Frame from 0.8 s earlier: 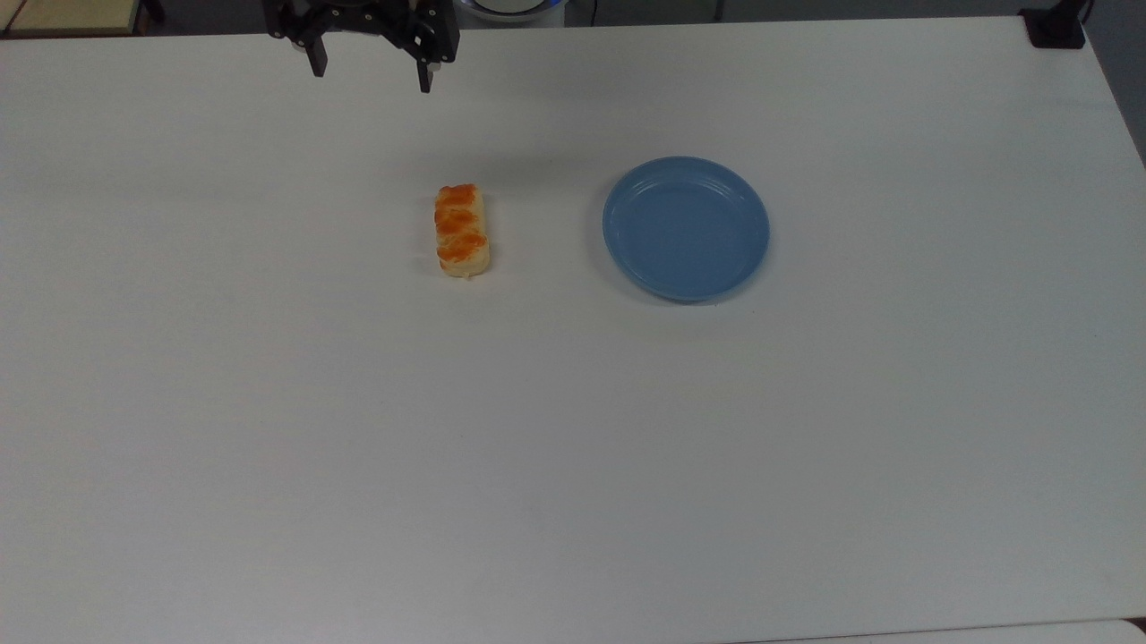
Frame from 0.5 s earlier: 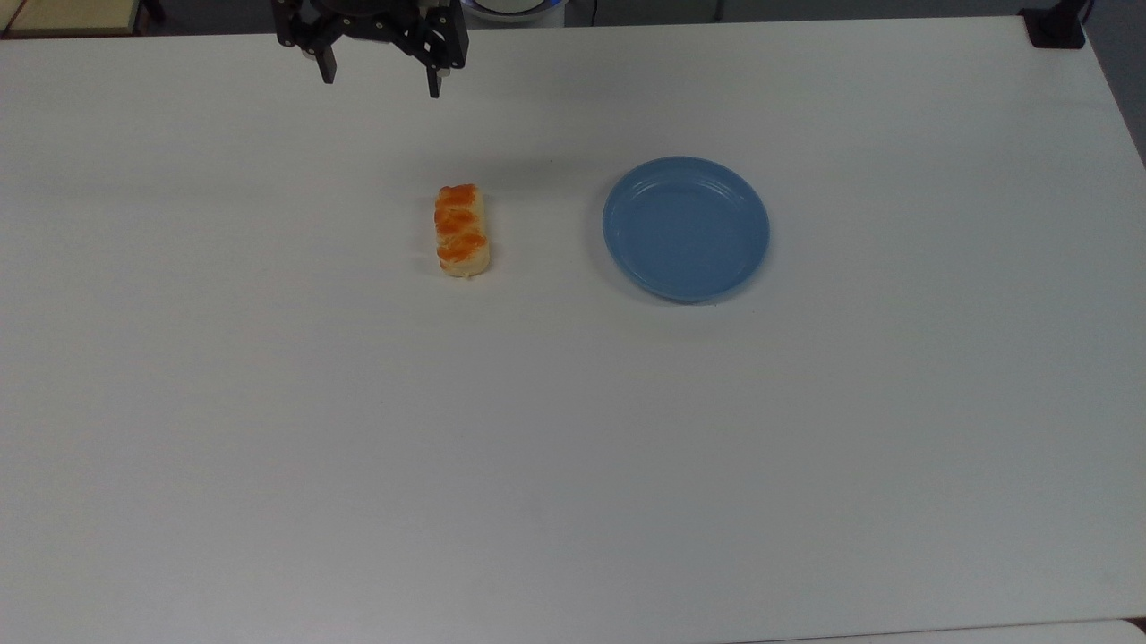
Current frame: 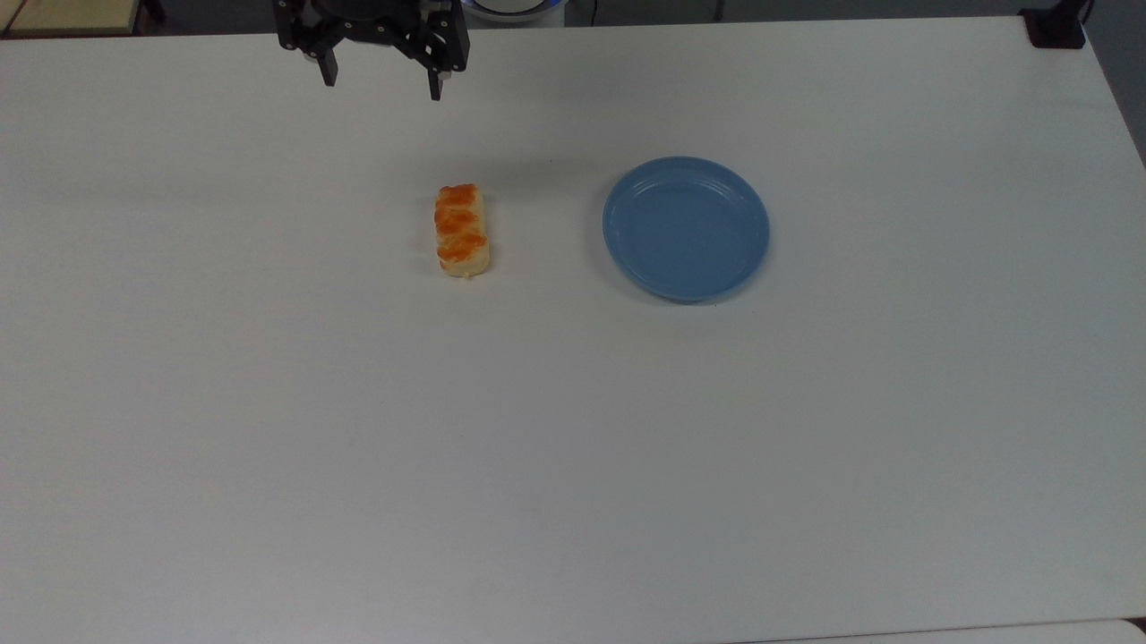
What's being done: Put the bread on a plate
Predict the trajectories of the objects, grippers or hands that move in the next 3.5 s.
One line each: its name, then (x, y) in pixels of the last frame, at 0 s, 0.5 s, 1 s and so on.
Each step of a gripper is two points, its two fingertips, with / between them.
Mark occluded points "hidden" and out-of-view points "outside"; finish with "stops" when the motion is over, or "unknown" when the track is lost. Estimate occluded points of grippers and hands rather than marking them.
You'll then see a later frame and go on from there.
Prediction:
toasted bread piece: (462, 231) (462, 231) (462, 231) (460, 231) (474, 238) (564, 238) (686, 220) (691, 243)
gripper: (337, 76)/(431, 91) (356, 111)/(445, 118) (421, 199)/(499, 198) (426, 220)/(491, 219) (449, 225)/(479, 224) (534, 238)/(568, 239) (673, 218)/(707, 217) (670, 221)/(727, 219)

